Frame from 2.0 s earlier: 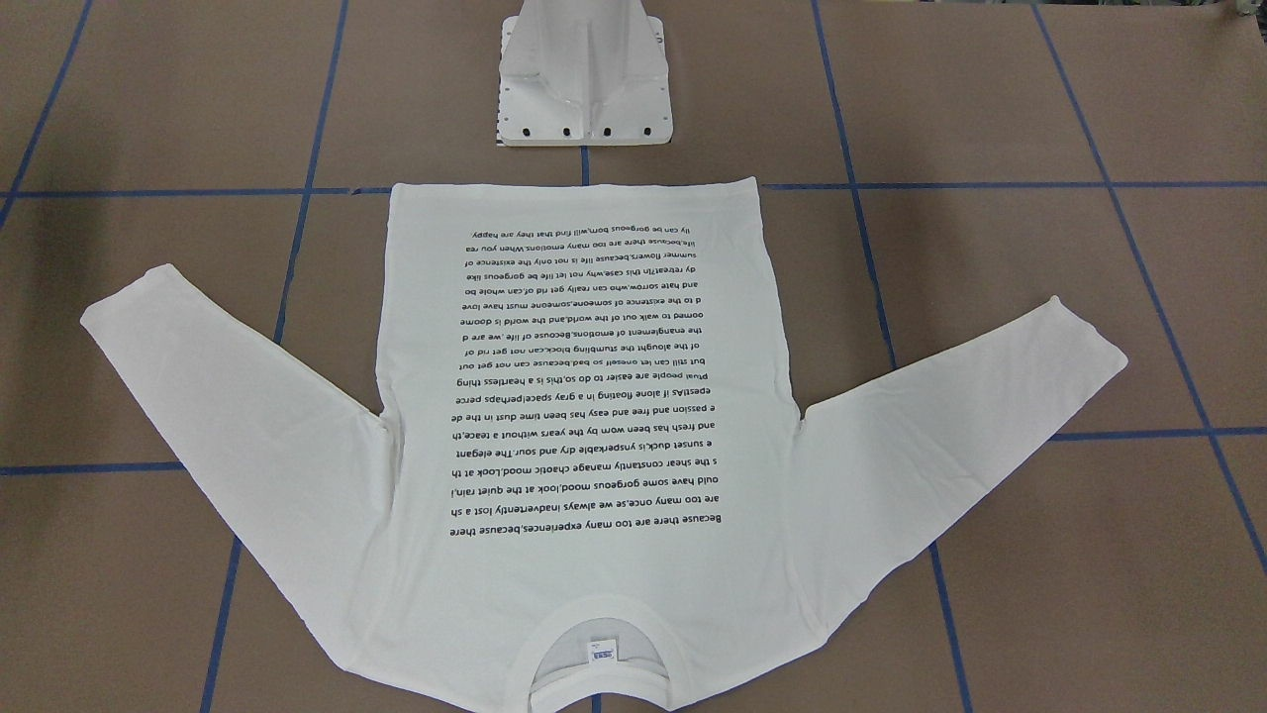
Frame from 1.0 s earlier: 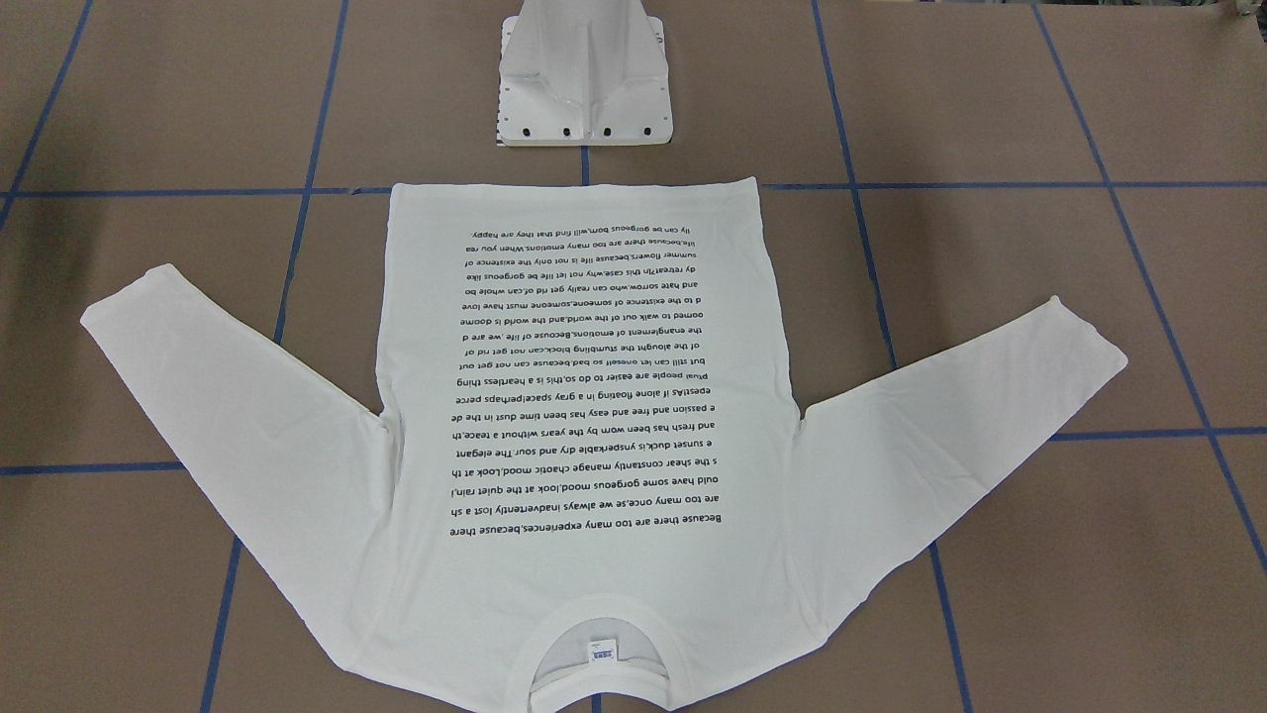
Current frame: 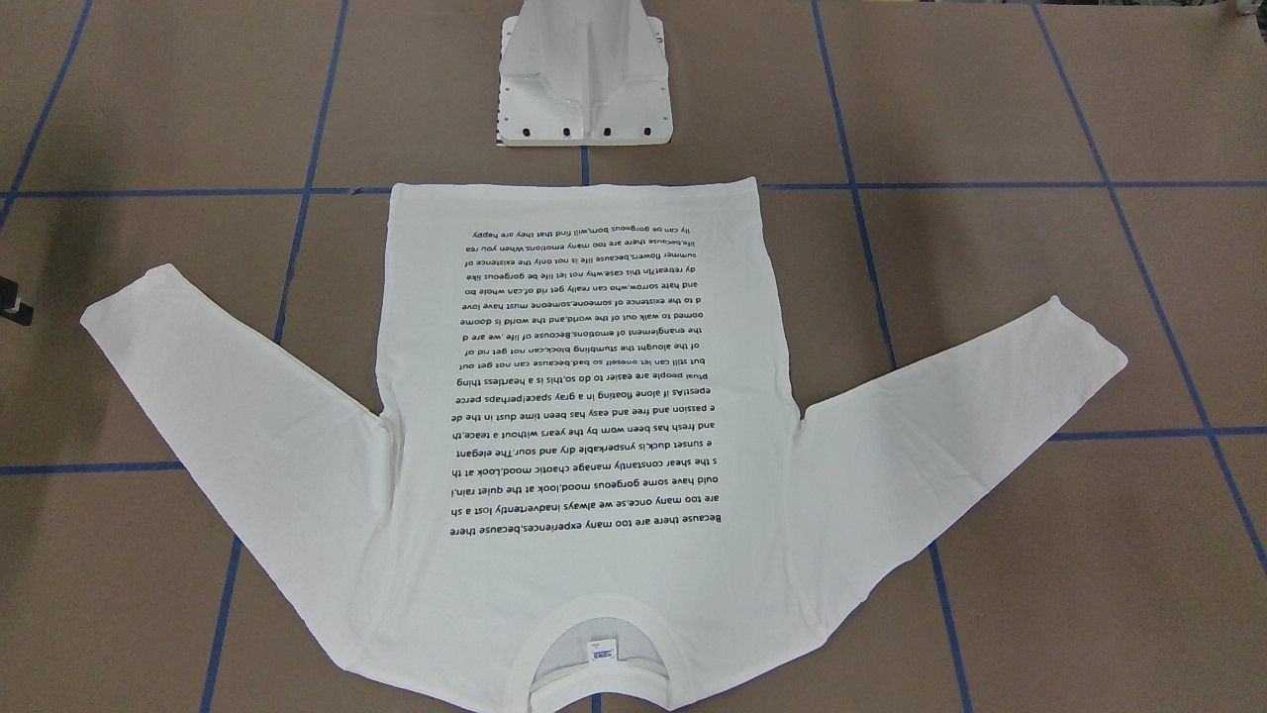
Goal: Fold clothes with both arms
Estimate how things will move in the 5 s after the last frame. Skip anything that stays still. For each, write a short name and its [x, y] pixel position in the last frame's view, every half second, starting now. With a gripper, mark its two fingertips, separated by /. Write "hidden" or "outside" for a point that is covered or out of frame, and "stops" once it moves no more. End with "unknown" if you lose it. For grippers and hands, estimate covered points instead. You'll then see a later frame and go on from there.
white long-sleeved shirt: [588, 454] [588, 454] [588, 454] [589, 453] [589, 452] [595, 453] [616, 459] [633, 463] stops
robot's left gripper: outside outside outside outside outside outside outside outside outside outside [1204, 363]/[1148, 356]
robot's right gripper: [25, 319]/outside [97, 311]/[43, 308] [115, 314]/[63, 305] [115, 317]/[74, 310] [112, 322]/[108, 321] [133, 296]/[132, 296] [367, 353]/[365, 352] [681, 417]/[679, 417] [788, 414]/[766, 409] [834, 402]/[759, 388] [755, 386]/[682, 369]

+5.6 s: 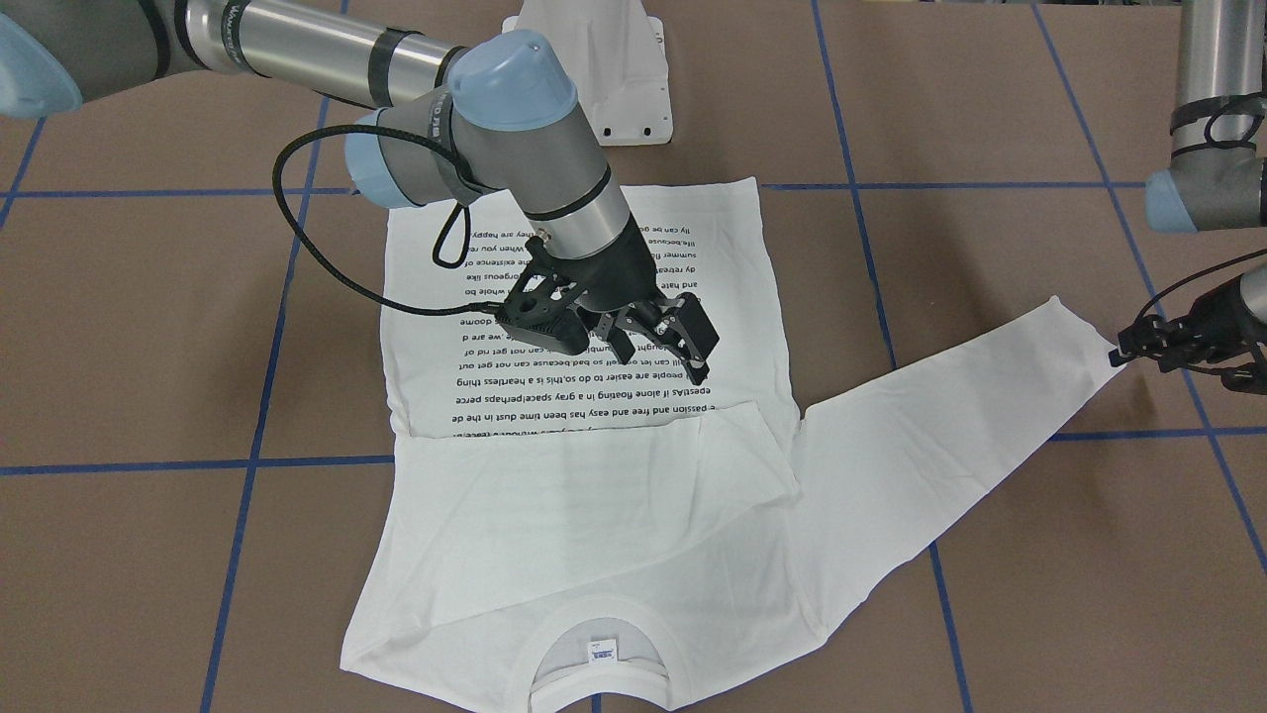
white long-sleeved shirt: [641, 459] [641, 459] [640, 459] [632, 460] [618, 461] [603, 461] [595, 461] stops
robot's left gripper: [1158, 368]/[1111, 362] [1134, 364]/[1094, 358] [1114, 361]/[1101, 359] [1083, 352]/[1081, 351] [1019, 357]/[1017, 356] [769, 345]/[767, 345] [502, 409]/[500, 408] [429, 393]/[417, 391] [495, 353]/[430, 334] [615, 323]/[561, 303] [648, 334]/[593, 314]
robot's right gripper: [699, 382]/[631, 363] [694, 384]/[626, 365] [694, 383]/[626, 365] [661, 368]/[596, 351] [520, 375]/[460, 357] [330, 381]/[274, 368] [242, 380]/[186, 368] [184, 380]/[126, 367] [259, 339]/[204, 326] [418, 247]/[372, 231] [437, 190]/[398, 170]

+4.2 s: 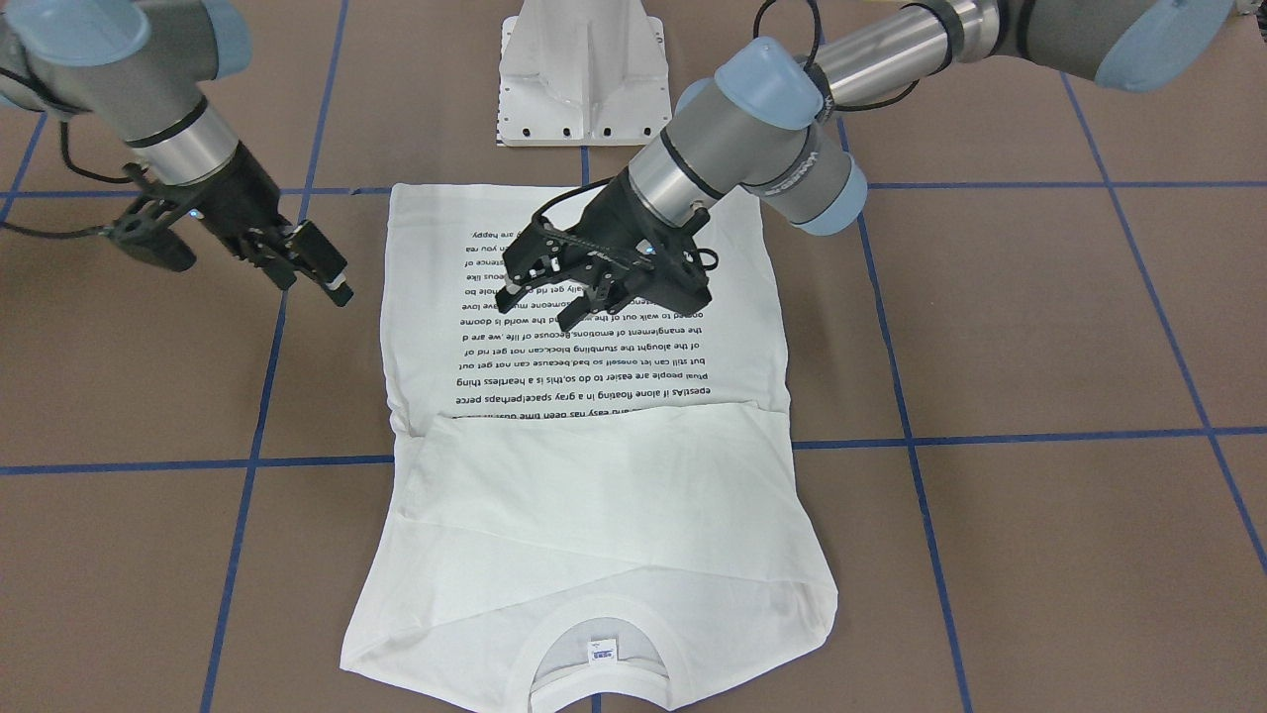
robot's left gripper: [554, 330]/[497, 310] [638, 330]/[583, 310] [650, 335]/[595, 315] [652, 335]/[596, 316] [653, 336]/[598, 317] [662, 337]/[608, 319] [665, 335]/[611, 316] [671, 332]/[618, 314] [720, 295]/[671, 290] [752, 215]/[709, 220] [760, 192]/[723, 199]
robot's right gripper: [336, 307]/[284, 293] [437, 210]/[392, 192] [433, 191]/[397, 170] [423, 199]/[389, 177] [420, 202]/[387, 180] [422, 202]/[390, 181] [417, 204]/[393, 187] [406, 196]/[405, 195] [405, 179]/[404, 178] stops

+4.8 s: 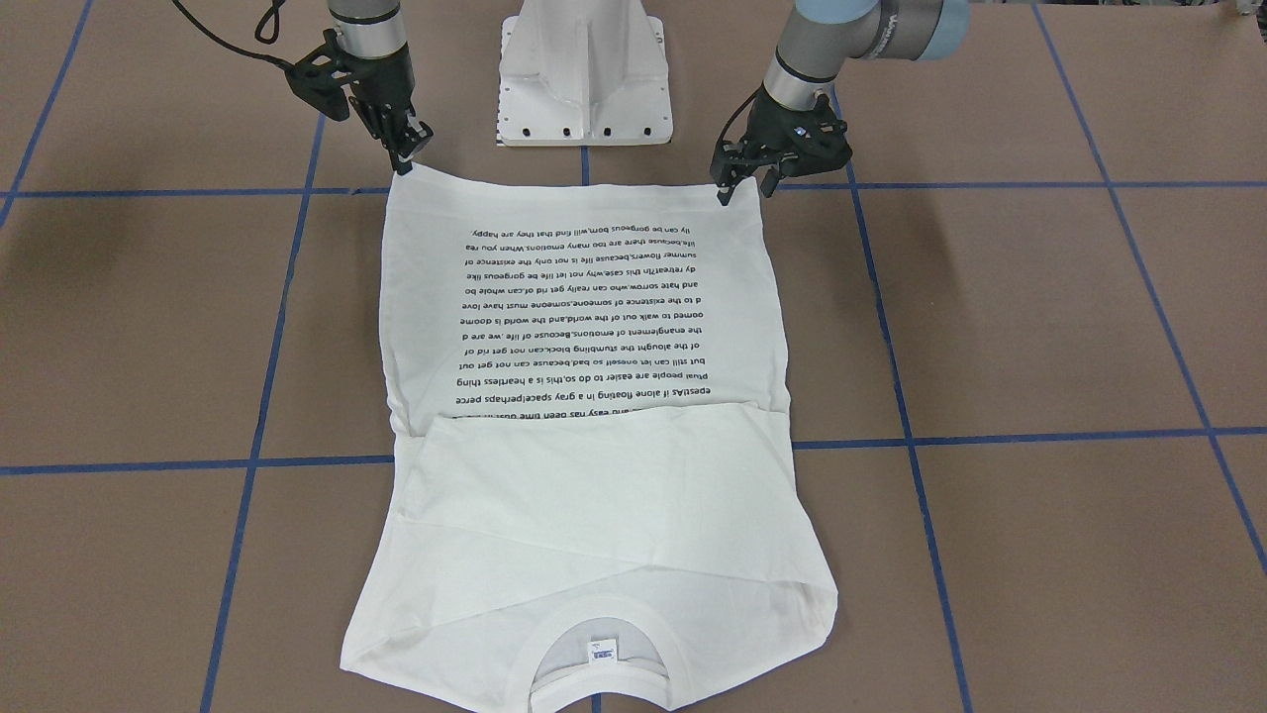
white long-sleeved shirt: [588, 458] [588, 453] [588, 448] [587, 431] [582, 373] [585, 413] [588, 449] [588, 464] [588, 478] stops
robot's left gripper: [759, 199]/[719, 206] [763, 188]/[729, 195] [747, 186]/[743, 187] [731, 144]/[731, 144] [714, 81]/[714, 81] [710, 158]/[710, 158] [764, 335]/[764, 335] [795, 465]/[795, 466] [815, 525]/[814, 525] [819, 534]/[818, 534] [839, 533]/[821, 534]
robot's right gripper: [405, 175]/[404, 174] [405, 174]/[404, 173] [406, 174]/[405, 173] [415, 156]/[414, 155] [403, 92]/[402, 91] [405, 146]/[404, 146] [383, 286]/[381, 285] [357, 463]/[355, 462] [347, 546]/[345, 545] [357, 562]/[355, 561] [371, 568]/[364, 564]

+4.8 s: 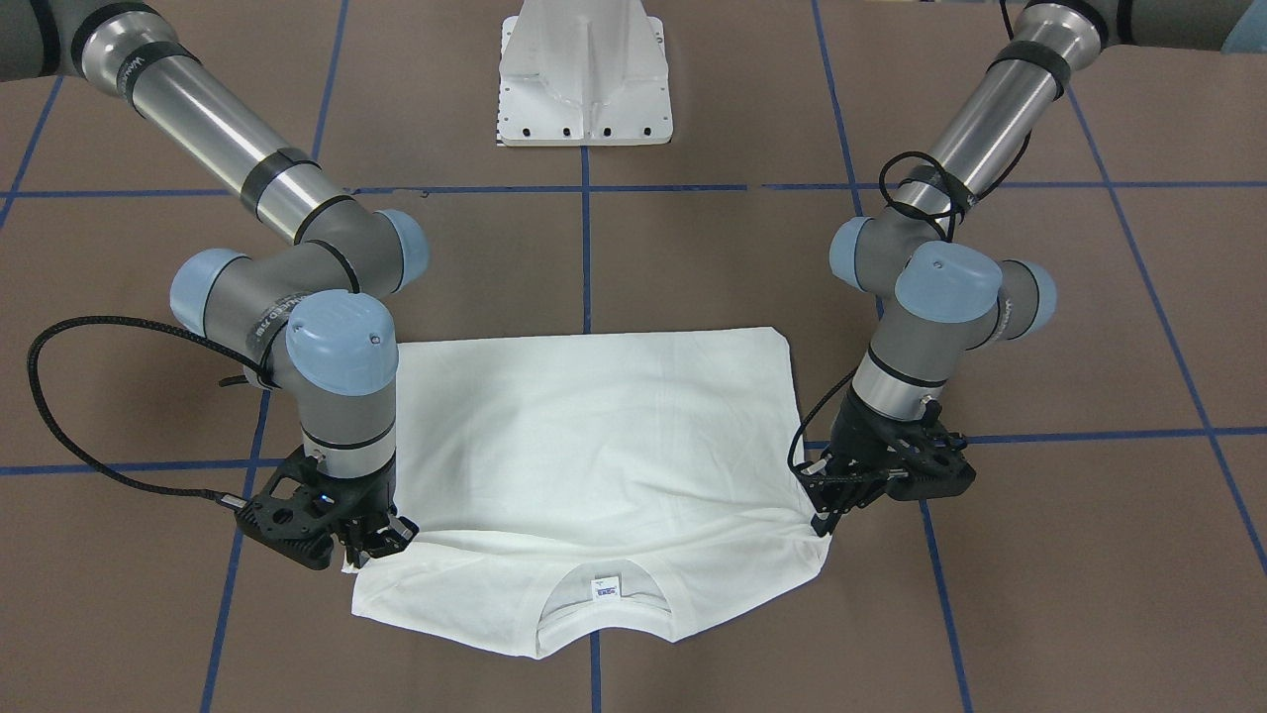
white long-sleeved shirt: [588, 487] [588, 487] [588, 487] [588, 487] [588, 487] [561, 460] [528, 427] [496, 381] [468, 305] [453, 260] [452, 263]
robot's left gripper: [824, 534]/[819, 534] [851, 530]/[824, 530] [857, 527]/[824, 527] [856, 525]/[822, 525] [857, 525]/[822, 525] [858, 525]/[823, 525] [847, 518]/[812, 516] [812, 450]/[775, 443] [742, 356]/[703, 349] [695, 292]/[664, 297] [676, 250]/[648, 260]
robot's right gripper: [363, 565]/[361, 563] [381, 572]/[353, 558] [384, 487]/[344, 462] [386, 394]/[350, 368] [403, 373]/[372, 349] [400, 363]/[394, 358] [370, 329]/[369, 328] [373, 211]/[371, 210] [400, 125]/[398, 124] [398, 73]/[393, 70] [416, 108]/[379, 85]

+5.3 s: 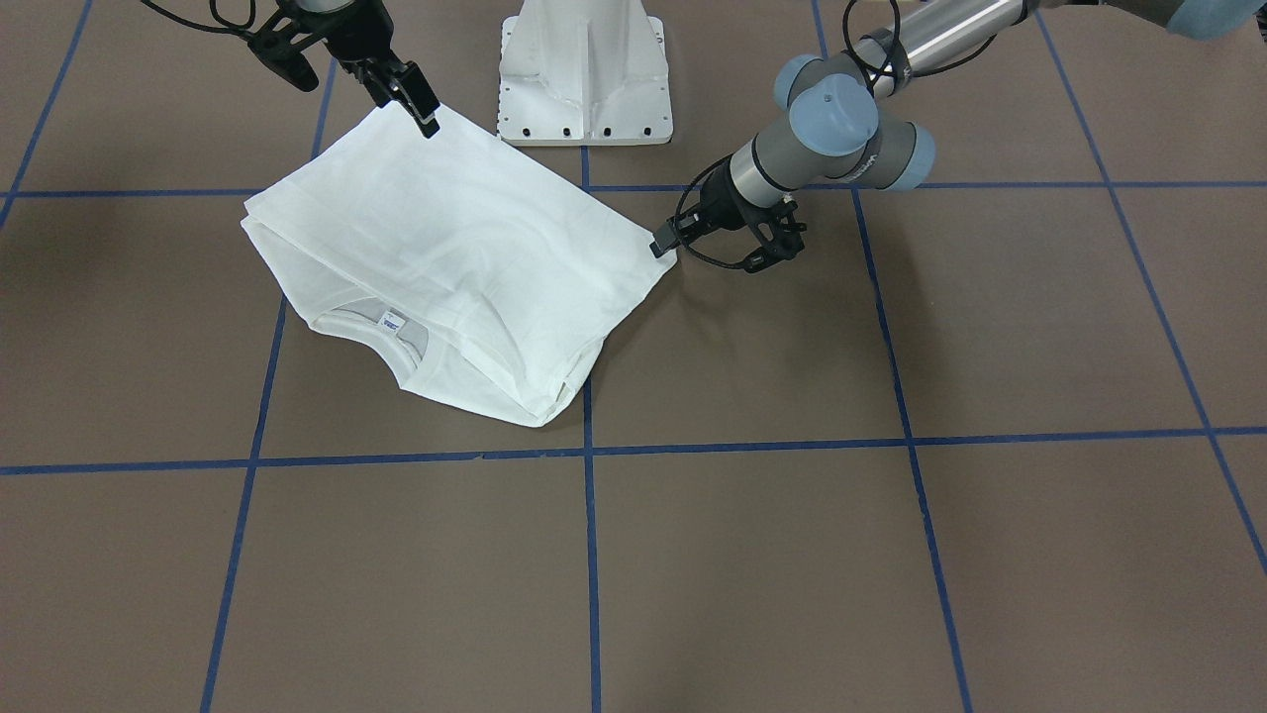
white long-sleeved shirt: [451, 265] [451, 265] [470, 276] [521, 310] [546, 343] [570, 377] [578, 388] stops
robot's left gripper: [678, 245]/[651, 255] [671, 250]/[653, 257] [670, 269]/[670, 269] [725, 392]/[724, 393] [738, 537]/[734, 538] [751, 541]/[723, 547] [756, 511]/[727, 516] [762, 508]/[732, 513] stops
robot's right gripper: [432, 135]/[389, 107] [436, 140]/[393, 112] [436, 140]/[393, 112] [438, 139]/[395, 112] [450, 145]/[407, 119] [471, 189]/[430, 163] [473, 219]/[431, 193] [480, 218]/[438, 193] [487, 222]/[446, 198] stops

